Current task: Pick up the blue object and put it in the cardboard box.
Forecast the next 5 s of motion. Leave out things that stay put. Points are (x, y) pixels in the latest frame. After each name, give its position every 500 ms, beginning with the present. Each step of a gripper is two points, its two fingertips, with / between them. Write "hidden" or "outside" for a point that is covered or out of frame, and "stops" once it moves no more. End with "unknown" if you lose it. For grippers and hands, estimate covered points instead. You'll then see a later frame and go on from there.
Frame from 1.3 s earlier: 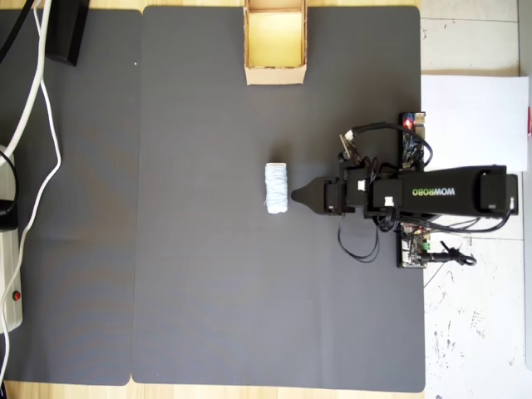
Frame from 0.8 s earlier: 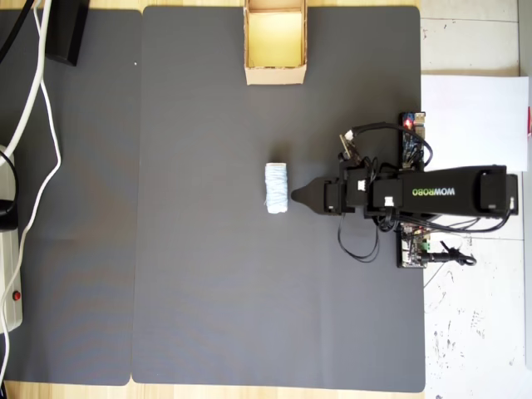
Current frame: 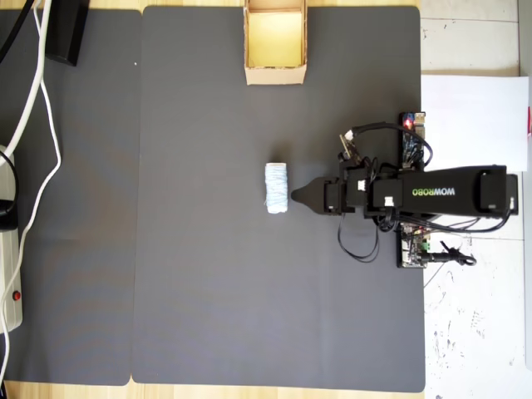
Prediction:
light blue spool of string: (276, 188) (276, 188) (276, 188) (276, 188) (276, 188) (276, 188) (276, 188) (277, 188) (277, 188) (272, 190) (271, 169)
black robot gripper: (292, 195)/(294, 195) (292, 195)/(294, 195) (292, 195)/(294, 195) (291, 195)/(294, 195) (289, 192)/(293, 192) (283, 186)/(297, 187) (277, 182)/(298, 184) (269, 185)/(293, 187) (262, 188)/(286, 189) (260, 191)/(280, 192) (260, 169)/(278, 172)

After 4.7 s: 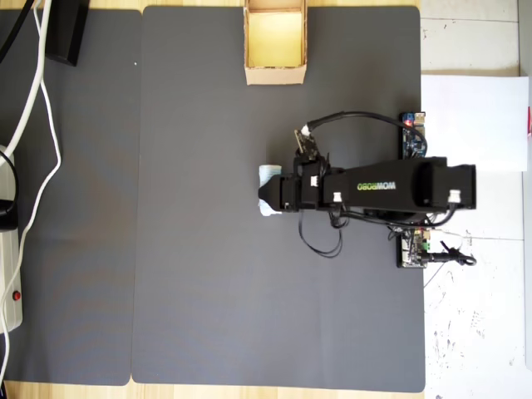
light blue spool of string: (270, 190) (272, 154) (274, 118) (280, 76) (285, 25) (276, 28) stops
black robot gripper: (258, 193)/(278, 193) (261, 153)/(278, 157) (264, 113)/(279, 122) (272, 66)/(283, 81) (276, 13)/(287, 32) (271, 27)/(284, 56) (272, 121)/(282, 132) (279, 177)/(283, 178) (288, 184)/(290, 184) stops

